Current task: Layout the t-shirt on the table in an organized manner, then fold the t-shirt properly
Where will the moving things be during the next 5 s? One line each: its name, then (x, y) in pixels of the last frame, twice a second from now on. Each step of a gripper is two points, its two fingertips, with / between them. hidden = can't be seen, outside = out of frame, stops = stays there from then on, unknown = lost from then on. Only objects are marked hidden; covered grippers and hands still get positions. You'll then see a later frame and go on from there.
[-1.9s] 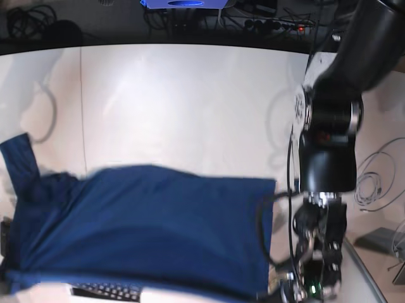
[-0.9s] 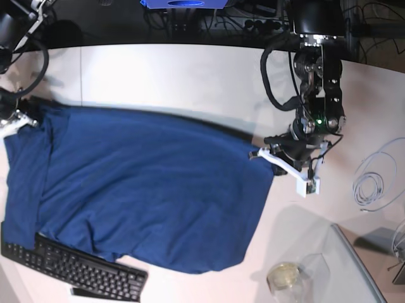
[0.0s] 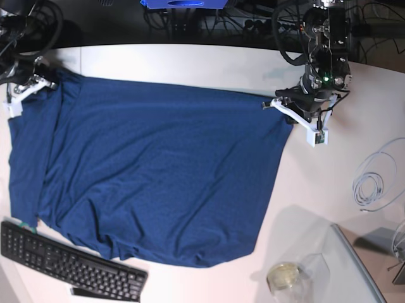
blue t-shirt: (146, 165) (147, 158) stops
robot's left gripper: (289, 119)/(288, 120) (287, 98)/(286, 98) (286, 92)/(285, 92) (293, 91)/(278, 93) (339, 84)/(315, 93) (363, 77)/(341, 89) (373, 58)/(373, 59) (369, 52)/(369, 52) (369, 52)/(369, 52) (368, 53)/(368, 53) (368, 58)/(368, 58)
robot's right gripper: (53, 89)/(52, 89) (45, 81)/(44, 81) (45, 81)/(44, 80) (45, 79)/(44, 79) (41, 76)/(23, 65) (9, 113)/outside (19, 169)/(0, 159) (16, 165)/(7, 160) (11, 163)/(11, 163) (9, 177)/(9, 177) (30, 166)/(30, 166)

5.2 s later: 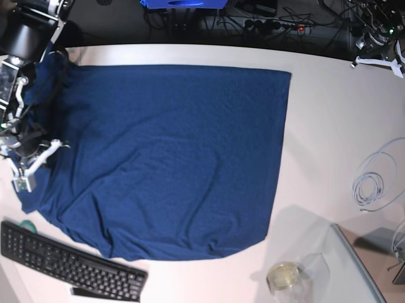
robot's right gripper: (48, 168)/(47, 168) (73, 160)/(72, 160) (98, 151)/(97, 151) (123, 137)/(123, 137) (106, 163)/(84, 168) (99, 185)/(80, 185) (97, 182)/(97, 182) (85, 202)/(81, 202) (92, 186)/(78, 185) (107, 194)/(106, 194) (161, 207)/(160, 207)

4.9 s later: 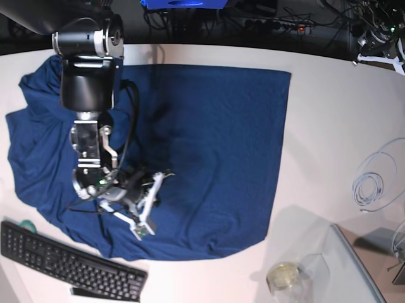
blue t-shirt: (149, 157) (151, 157) (153, 158) (153, 158) (153, 158) (153, 158) (153, 158) (153, 158) (153, 158) (153, 158) (159, 154)
robot's left gripper: (369, 55)/(369, 55) (369, 55)/(369, 55) (369, 55)/(369, 55) (360, 63)/(360, 63) (332, 82)/(332, 82) (316, 77)/(292, 84) (290, 89)/(267, 94) (275, 78)/(273, 78) (277, 78)/(277, 78) (281, 79)/(281, 79) (307, 75)/(307, 75)
robot's right gripper: (154, 205)/(153, 205) (188, 222)/(187, 223) (214, 221)/(203, 229) (73, 204)/(46, 199) (31, 128)/(17, 110) (32, 111)/(18, 94) (20, 104)/(8, 88) (35, 98)/(23, 82) (48, 107)/(37, 91) (46, 106)/(43, 102) (46, 94)/(46, 94)

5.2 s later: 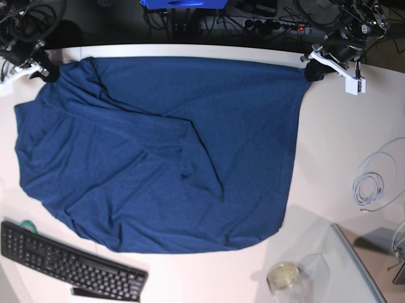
blue t-shirt: (163, 150) (163, 150) (163, 150) (164, 149) (164, 151) (164, 154) (164, 158) (163, 166) (161, 171) stops
robot's left gripper: (309, 78)/(309, 78) (307, 78)/(306, 78) (307, 78)/(306, 78) (308, 78)/(307, 78) (311, 68)/(310, 68) (306, 78)/(306, 78) (301, 96)/(301, 96) (290, 119)/(290, 119) (285, 135)/(284, 135) (286, 153)/(286, 153) (286, 162)/(285, 162)
robot's right gripper: (51, 83)/(51, 83) (59, 89)/(48, 76) (69, 94)/(60, 83) (69, 74)/(68, 73) (54, 74)/(54, 74) (52, 83)/(52, 82) (57, 101)/(57, 100) (63, 128)/(63, 127) (51, 136)/(51, 136) (61, 145)/(61, 145) (70, 150)/(69, 149)

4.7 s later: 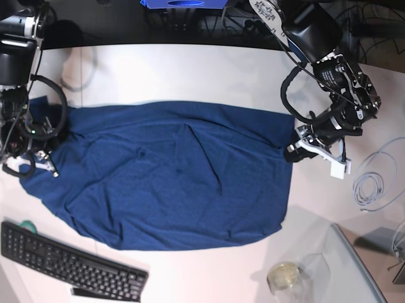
robot's left gripper: (288, 158)/(288, 159) (292, 167)/(292, 167) (287, 169)/(287, 169) (288, 173)/(288, 173) (296, 179)/(296, 179) (295, 179)/(295, 179) (303, 173)/(288, 185) (346, 155)/(328, 171) (304, 121)/(287, 133) (295, 133)/(281, 147) (285, 138)/(284, 139)
robot's right gripper: (59, 144)/(59, 143) (67, 148)/(67, 148) (66, 152)/(65, 151) (63, 156)/(63, 156) (66, 160)/(66, 159) (66, 167)/(65, 167) (74, 187)/(56, 172) (41, 166)/(27, 143) (50, 126)/(40, 106) (43, 104)/(38, 81) (42, 128)/(39, 104)

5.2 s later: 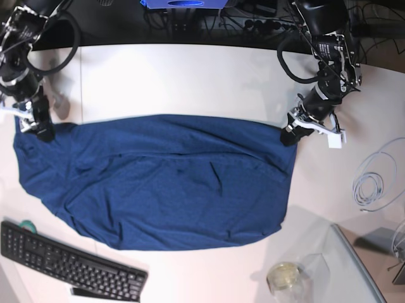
blue t-shirt: (158, 179) (165, 176) (169, 176) stops
robot's left gripper: (286, 143)/(285, 143) (303, 140)/(303, 141) (303, 140)/(302, 141) (303, 141)/(303, 142) (308, 140)/(308, 141) (310, 138)/(309, 139) (309, 132)/(308, 132) stops
robot's right gripper: (42, 139)/(39, 116) (32, 135)/(30, 115) (31, 120)/(17, 107) (35, 106)/(20, 99) (13, 113)/(12, 113) (4, 137)/(3, 137) outside (17, 142)/(7, 118) (40, 128)/(34, 103) (51, 145)/(42, 123) (53, 127)/(53, 126)

